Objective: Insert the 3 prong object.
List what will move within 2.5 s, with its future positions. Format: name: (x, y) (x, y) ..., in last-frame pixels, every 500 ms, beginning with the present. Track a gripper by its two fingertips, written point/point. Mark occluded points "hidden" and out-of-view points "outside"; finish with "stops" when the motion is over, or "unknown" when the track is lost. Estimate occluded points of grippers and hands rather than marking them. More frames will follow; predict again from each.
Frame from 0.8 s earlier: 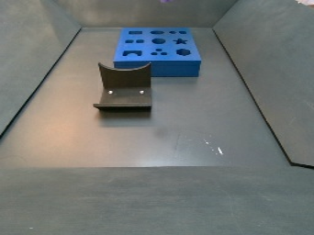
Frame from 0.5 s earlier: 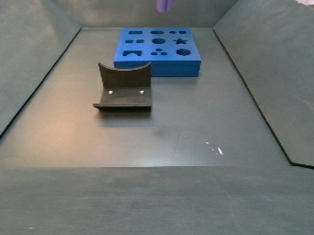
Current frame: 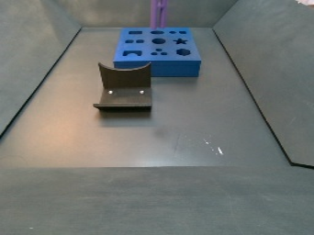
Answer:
purple three-prong peg: (159, 11) (156, 18) (157, 20) (161, 22) (162, 25) (158, 29)
robot gripper: outside outside outside outside (154, 5)/(175, 8) (150, 13)/(171, 16)

